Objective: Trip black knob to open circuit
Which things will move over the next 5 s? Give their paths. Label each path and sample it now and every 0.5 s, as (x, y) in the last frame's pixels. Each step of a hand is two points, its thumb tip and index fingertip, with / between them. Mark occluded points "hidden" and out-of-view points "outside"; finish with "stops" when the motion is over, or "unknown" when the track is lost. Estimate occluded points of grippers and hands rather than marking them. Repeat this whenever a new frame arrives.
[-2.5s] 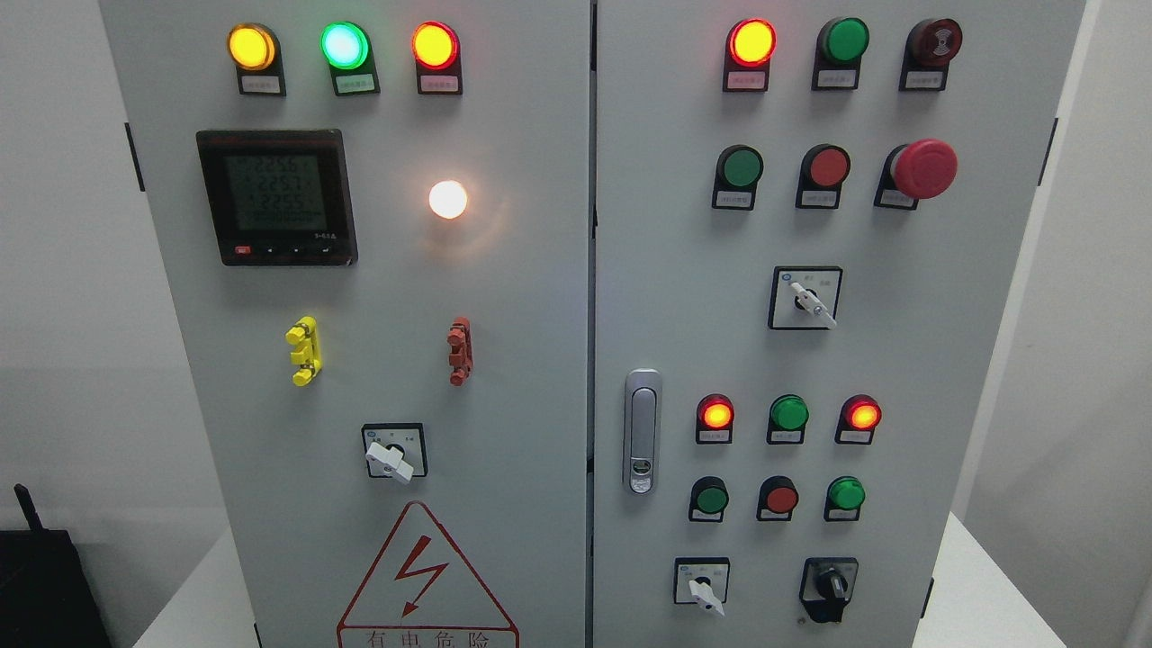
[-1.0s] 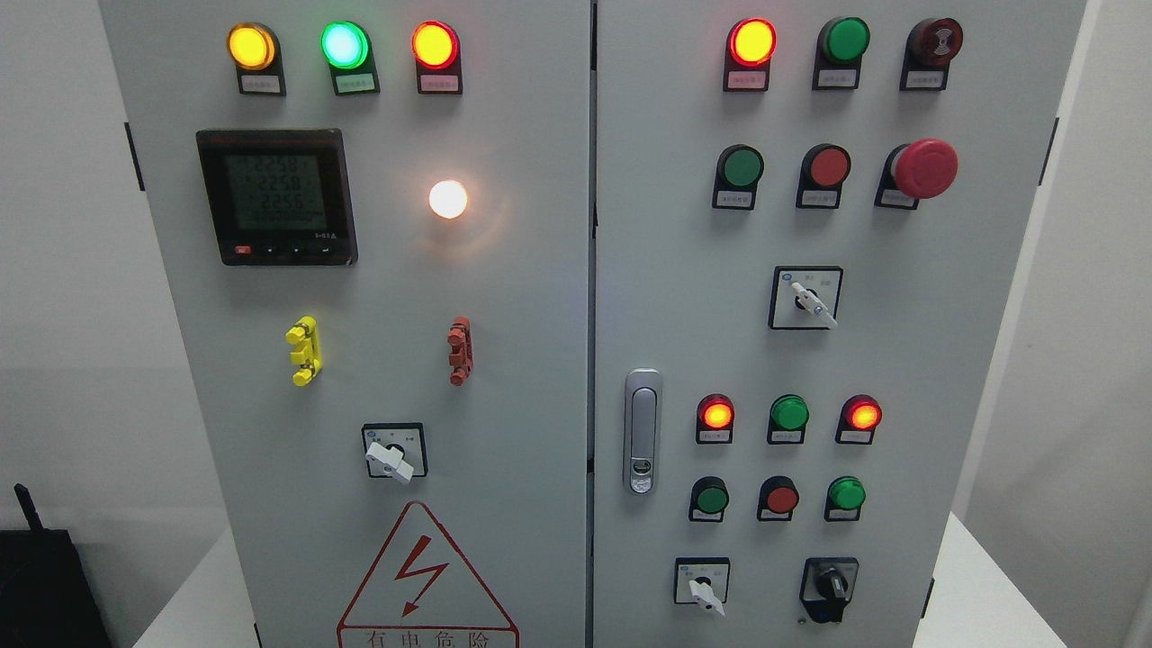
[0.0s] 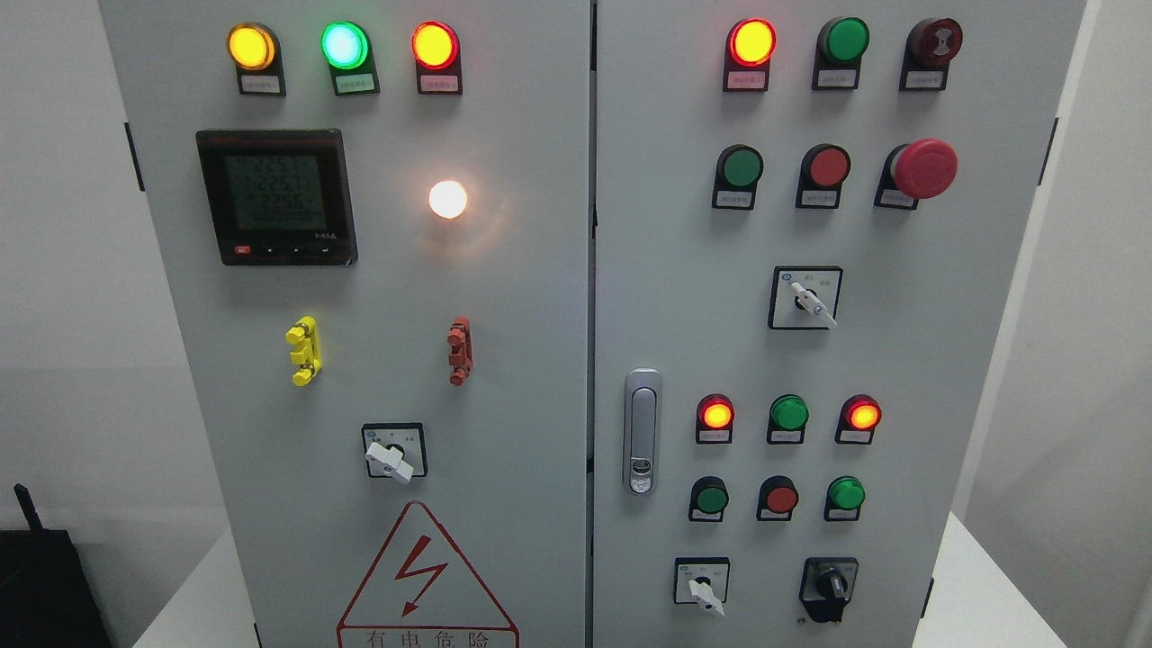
robot hand: outside outside outside (873, 646)/(863, 631) (866, 646)/(855, 625) (859, 646)/(848, 619) (853, 646)/(842, 614) (852, 646)/(841, 614) (848, 646)/(837, 614) stops

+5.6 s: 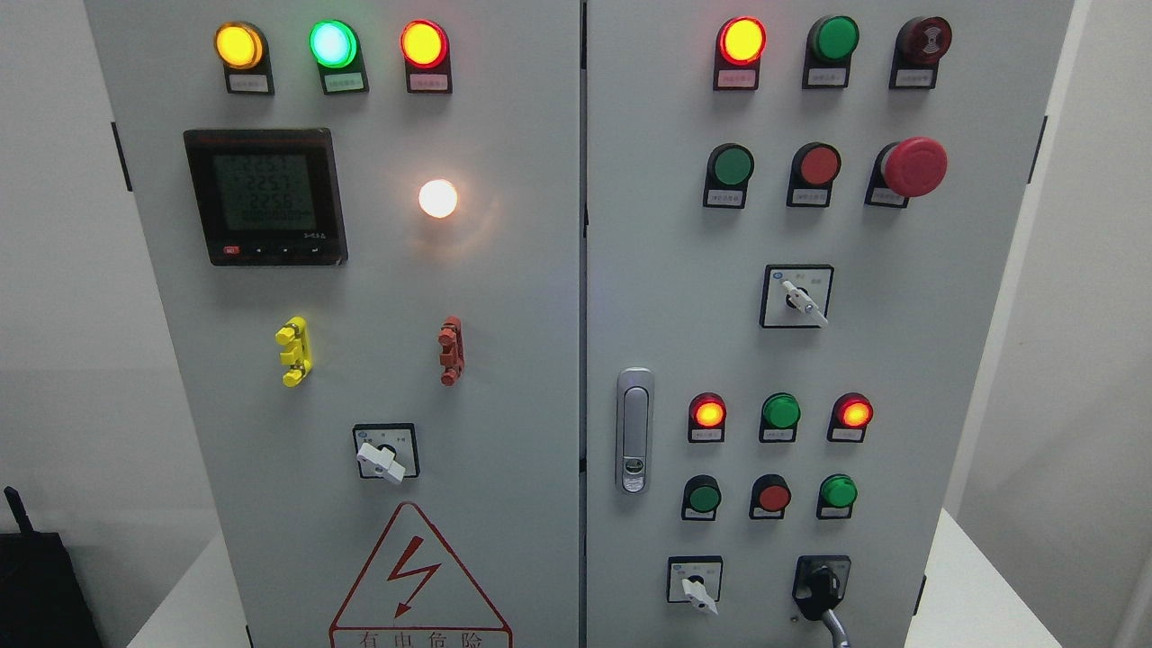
robot hand: (837, 646)/(828, 616) (834, 646)/(825, 616) (833, 646)/(824, 616) (833, 646)/(824, 616) (835, 646)/(825, 616) (837, 646)/(826, 616) (842, 646)/(831, 616) (849, 646)/(839, 615) (855, 646)/(844, 613) stops

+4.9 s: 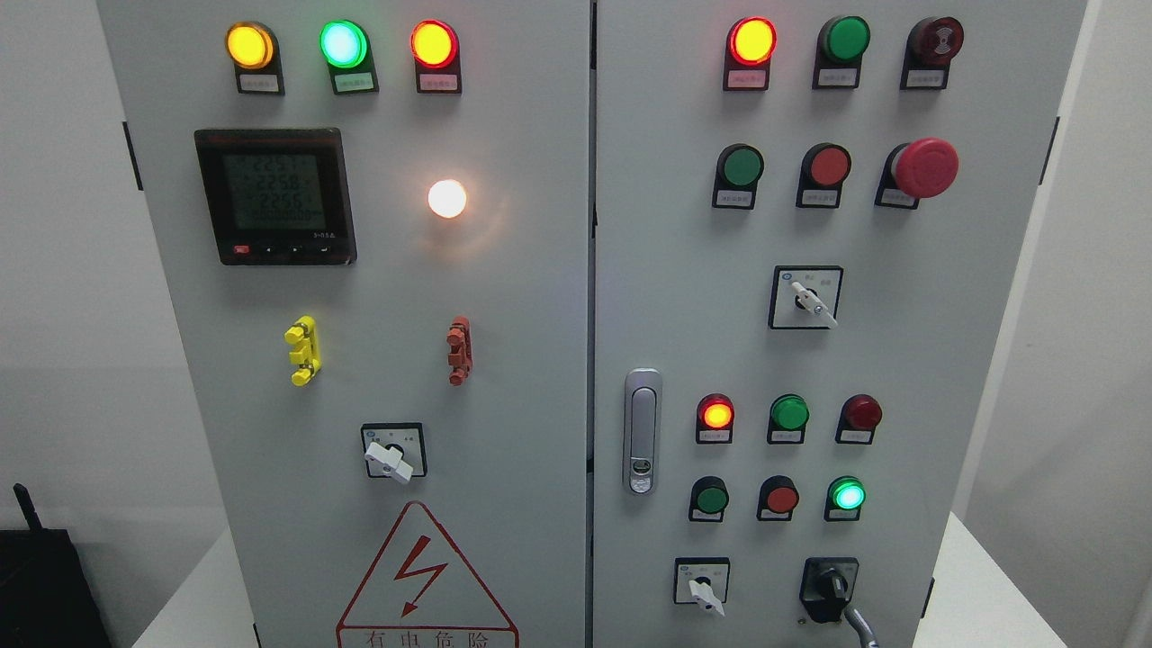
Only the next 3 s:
robot hand: (860, 646)/(850, 610) (869, 646)/(858, 619) (886, 646)/(875, 641) outside outside outside outside

